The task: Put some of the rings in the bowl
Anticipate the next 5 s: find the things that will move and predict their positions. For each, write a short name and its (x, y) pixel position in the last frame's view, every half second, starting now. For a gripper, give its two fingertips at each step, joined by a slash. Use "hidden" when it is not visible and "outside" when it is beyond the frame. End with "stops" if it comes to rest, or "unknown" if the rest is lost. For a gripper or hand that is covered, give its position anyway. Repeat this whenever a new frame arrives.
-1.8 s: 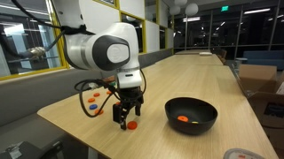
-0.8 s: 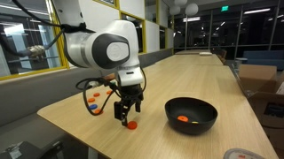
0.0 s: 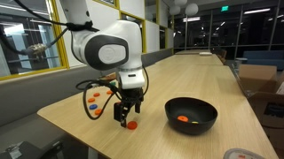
red ring: (132, 125) (132, 125) (132, 125) (134, 124) (136, 123) (142, 112) (154, 103) (172, 98) (182, 102) (187, 110) (192, 119)
gripper: (124, 126)/(137, 113) (125, 127)/(137, 114) (125, 130)/(138, 117) (131, 129)/(137, 122) (134, 128)/(139, 122) (141, 116)/(144, 110) (154, 107)/(156, 101) (174, 101)/(175, 95) (190, 104)/(188, 98) (182, 107)/(178, 98) (163, 94)/(155, 85)

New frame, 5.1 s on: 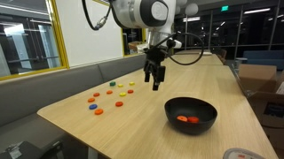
gripper: (156, 91)/(147, 83) (136, 87)/(127, 82) (129, 93)/(121, 89) (128, 100)/(121, 95) (127, 103)/(122, 98) (126, 107)/(121, 100) (123, 107)/(120, 99) (120, 106)/(117, 98) (117, 108)/(114, 101) (120, 107)/(117, 99) (120, 107)/(117, 100)

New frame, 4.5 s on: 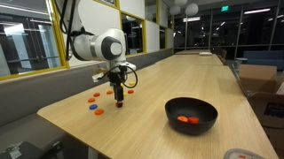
red ring: (119, 104) (119, 104) (119, 104) (119, 104) (120, 104) (128, 101) (146, 95) (168, 97) (177, 106) (185, 113) (188, 115)
gripper: (120, 107)/(117, 99) (120, 107)/(117, 100) (121, 107)/(118, 100) (122, 108)/(119, 101) (122, 106)/(121, 102) (128, 104)/(126, 100) (149, 97)/(147, 94) (172, 99)/(169, 94) (182, 109)/(179, 102) (172, 105)/(166, 94) (135, 99)/(131, 91)

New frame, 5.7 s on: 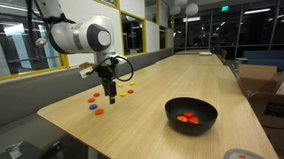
gripper: (113, 103)/(107, 96) (107, 110)/(103, 102) (100, 112)/(98, 103) (96, 113)/(96, 104) (94, 114)/(96, 105) (94, 115)/(100, 105) (94, 116)/(102, 105) (94, 117)/(102, 106) stops

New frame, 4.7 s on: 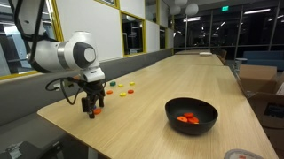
orange ring: (97, 111) (97, 110) (103, 107) (120, 103) (145, 100) (169, 98) (183, 100) (179, 111) (177, 115) stops
gripper: (93, 117)/(101, 107) (95, 114)/(100, 108) (97, 111)/(101, 106) (120, 104)/(123, 99) (155, 99)/(156, 94) (180, 97)/(180, 92) (187, 103)/(185, 95) (180, 100)/(175, 89) (142, 92)/(136, 85) (117, 93)/(110, 87) (106, 100)/(100, 95)

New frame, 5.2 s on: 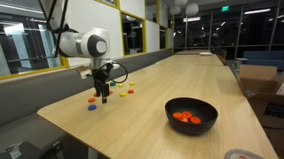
blue ring: (92, 108) (92, 108) (92, 108) (92, 108) (92, 108) (92, 108) (92, 108) (92, 108) (92, 107) (95, 106) (112, 98)
gripper: (104, 103)/(98, 97) (100, 105)/(95, 99) (97, 108)/(94, 101) (95, 110)/(93, 103) (94, 109)/(93, 102) (94, 109)/(93, 101) (93, 110)/(92, 103) (92, 111)/(91, 103) (92, 110)/(91, 105) (94, 109)/(93, 105) (110, 101)/(110, 97)

